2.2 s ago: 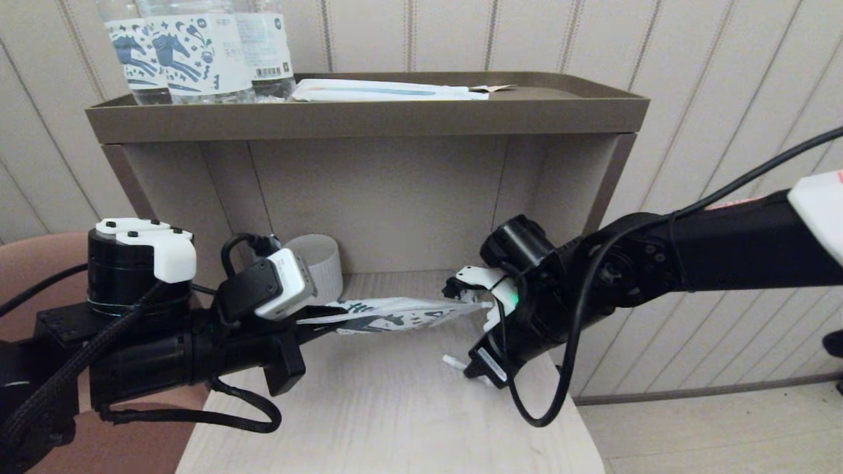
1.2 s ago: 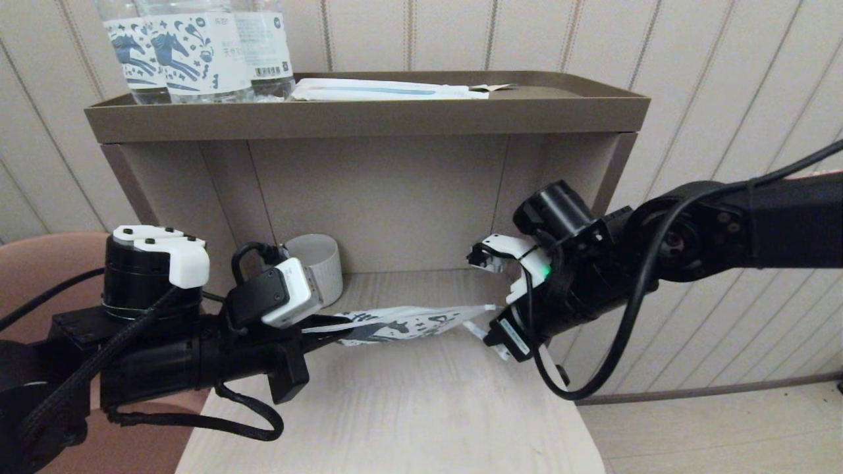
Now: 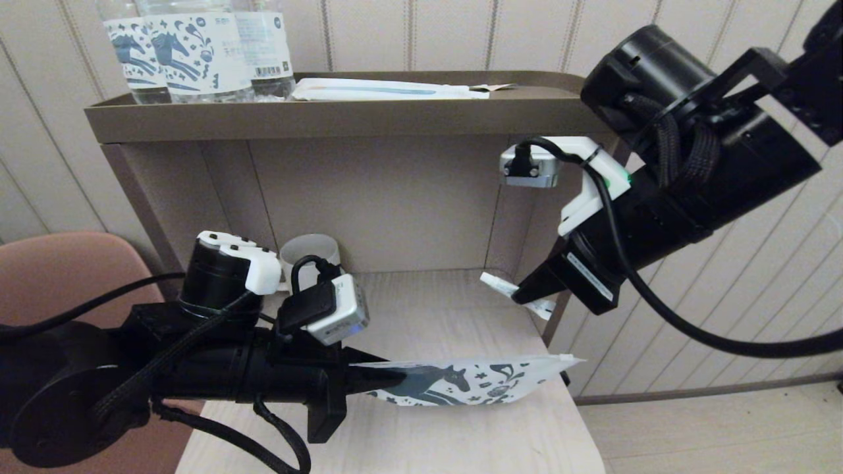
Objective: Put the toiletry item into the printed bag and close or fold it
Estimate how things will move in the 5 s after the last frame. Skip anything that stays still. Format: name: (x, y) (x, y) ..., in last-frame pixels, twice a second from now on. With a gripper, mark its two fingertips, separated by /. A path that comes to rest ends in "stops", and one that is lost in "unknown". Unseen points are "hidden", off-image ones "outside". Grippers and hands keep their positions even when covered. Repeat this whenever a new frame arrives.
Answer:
horse-print zip pouch: (461, 382) (459, 381) (450, 379) (451, 379) (456, 384) (457, 383) (455, 378) (452, 377) (450, 375) (448, 373) (439, 368)
small white toiletry tube: (518, 296) (486, 339) (477, 365) (473, 360) (471, 363) (469, 358) (467, 352) stops
robot's right gripper: (518, 304)/(519, 302) (484, 352)/(484, 349) (481, 381)/(482, 377) (474, 365)/(474, 362) (472, 371)/(472, 369) (470, 377)/(471, 374) (472, 367)/(473, 364) (466, 371)/(467, 369) (463, 362)/(464, 359) (468, 362)/(469, 359) (462, 364)/(462, 362)

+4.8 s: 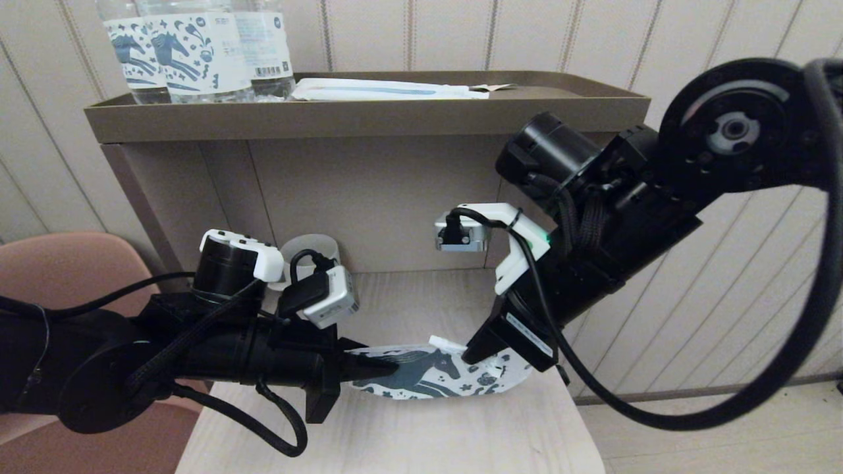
horse-print zip pouch: (443, 369) (434, 366) (432, 370) (432, 376) (430, 378) (421, 353) (418, 325) (433, 317) (442, 318) (445, 322) (439, 329)
small white toiletry tube: (465, 355) (457, 343) (454, 336) (453, 336) (452, 338) (468, 327) (493, 323) (515, 346) (546, 351) (568, 360) (582, 389)
robot's left gripper: (399, 362)/(399, 364) (397, 364)/(398, 366) (398, 370)/(398, 372) (400, 381)/(401, 383) (401, 378)/(401, 380) (390, 342)/(391, 344) (372, 329)/(372, 330) (402, 318)/(402, 320) (416, 319)/(416, 321) (416, 321)/(416, 323) (409, 330)/(410, 332)
robot's right gripper: (467, 366)/(467, 363) (456, 353)/(457, 350) (453, 346)/(454, 344) (452, 343)/(453, 341) (451, 351)/(452, 349) (467, 332)/(468, 329) (497, 338)/(498, 336) (518, 362)/(518, 360) (545, 351)/(546, 350) (568, 367)/(569, 366) (581, 397)/(582, 396)

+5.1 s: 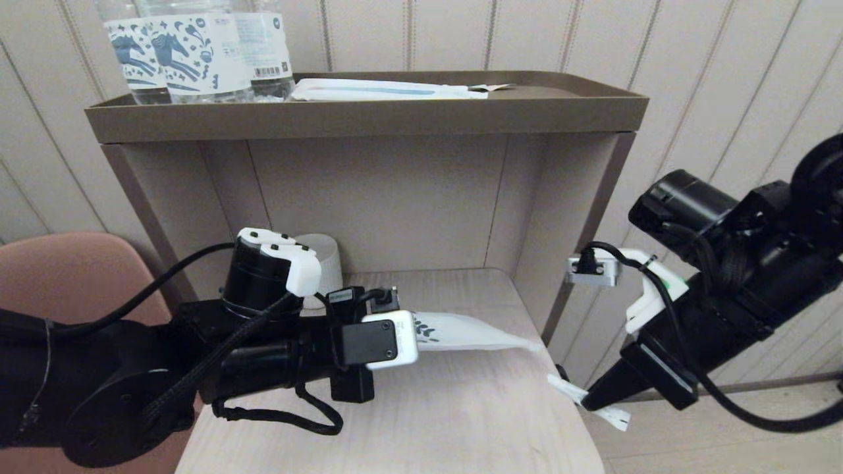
horse-print zip pouch: (437, 332) (437, 332) (440, 342) (440, 343) (441, 344) (439, 345) (441, 347) stops
small white toiletry tube: (589, 402) (581, 395) (551, 374) (553, 379) (557, 387) (547, 378) (554, 381) (553, 387) (549, 387) stops
robot's left gripper: (408, 332)/(408, 334) (407, 332)/(407, 334) (409, 342)/(409, 344) (409, 343)/(409, 345) (408, 345)/(409, 347) (407, 351)/(408, 353) stops
robot's right gripper: (588, 410)/(589, 408) (579, 404)/(580, 403) (552, 383)/(553, 382) (554, 385)/(555, 383) (559, 399)/(560, 397) (544, 384)/(545, 383) (557, 392)/(558, 391) (554, 397)/(555, 396) (544, 394)/(546, 393) (559, 409)/(560, 407) (548, 401)/(549, 399)

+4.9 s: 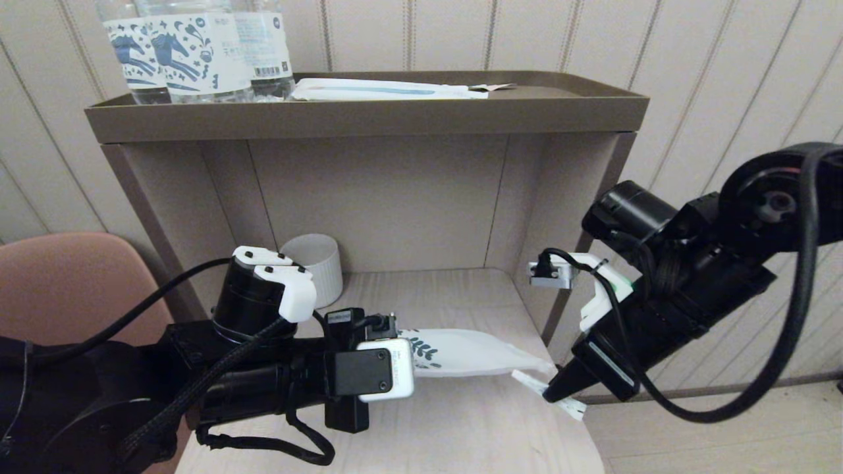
horse-print zip pouch: (441, 353) (441, 357) (444, 352) (406, 311) (369, 270) (380, 287) (392, 304) (404, 321) (411, 330) stops
small white toiletry tube: (549, 394) (545, 394) (555, 391) (539, 378) (524, 365) (513, 374) (503, 383) (493, 391) stops
robot's left gripper: (409, 357)/(409, 359) (409, 357)/(409, 359) (412, 356)/(412, 359) (357, 300)/(358, 302) (335, 272)/(335, 273) (333, 283)/(334, 284) (344, 295)/(345, 296) (359, 327)/(360, 329) (367, 320)/(368, 322) (373, 354)/(373, 356) (358, 344)/(358, 345)
robot's right gripper: (549, 403)/(550, 401) (543, 402)/(544, 401) (555, 400)/(556, 399) (564, 381)/(565, 379) (526, 372)/(527, 371) (501, 369)/(513, 359) (518, 379)/(520, 378) (539, 405)/(540, 403) (563, 372)/(564, 371) (555, 337)/(556, 335) (569, 329)/(570, 328)

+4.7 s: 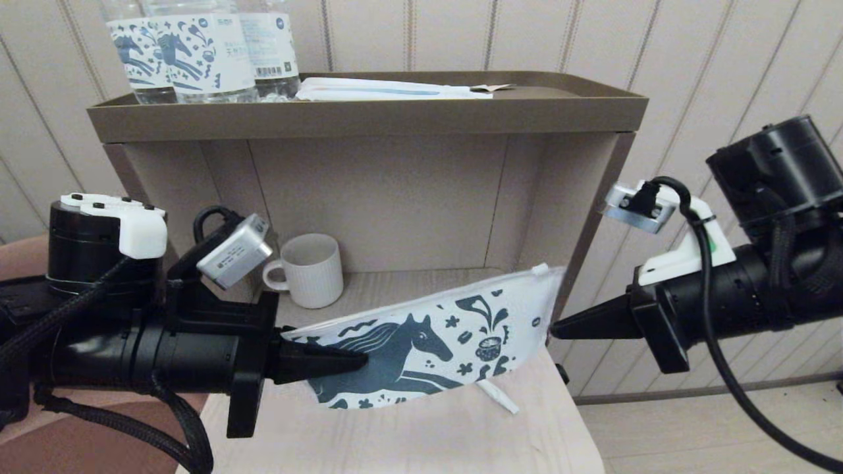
horse-print zip pouch: (421, 342) (413, 330) (412, 332) (413, 337) (419, 349) (422, 355) (421, 359) (425, 370) (433, 387) (442, 405) (438, 392)
robot's left gripper: (369, 354)/(369, 356) (357, 342)/(357, 343) (356, 345)/(356, 347) (358, 350)/(359, 352) (362, 364)/(363, 366) (365, 372)/(365, 374) (367, 373)/(367, 375) (380, 381)/(380, 383) (394, 392)/(395, 394) (415, 401)/(415, 404) (419, 408)/(419, 410)
robot's right gripper: (556, 337)/(557, 335) (571, 331)/(574, 324) (570, 325)/(570, 324) (558, 328)/(561, 320) (538, 337)/(546, 300) (528, 344)/(540, 297) (528, 326)/(533, 306) (527, 334)/(528, 332) (524, 357)/(524, 354) (516, 377)/(516, 374) (510, 383)/(510, 380)

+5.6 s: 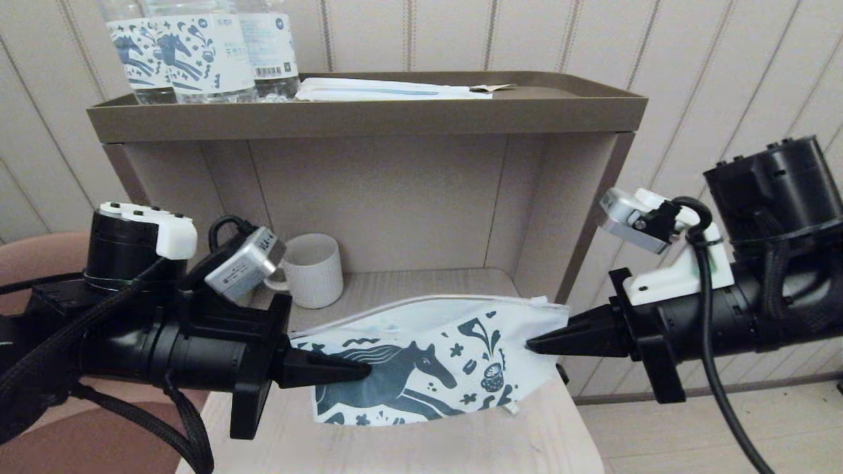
horse-print zip pouch: (425, 359) (408, 340) (379, 337) (360, 353) (344, 351) (338, 345) (332, 340) (327, 336) stops
robot's left gripper: (371, 363)/(371, 365) (345, 338)/(345, 340) (333, 349)/(333, 351) (317, 350)/(317, 353) (296, 348)/(296, 351) (294, 339)/(294, 341) (294, 336)/(294, 338) (285, 329)/(285, 331) stops
robot's right gripper: (531, 349)/(531, 347) (542, 341)/(542, 338) (550, 343)/(550, 341) (549, 344)/(549, 342) (545, 348)/(545, 345) (536, 364)/(541, 345) (516, 393)/(532, 349) (493, 422)/(514, 370) (483, 420)/(509, 367) (481, 424)/(508, 370) (489, 413)/(501, 388)

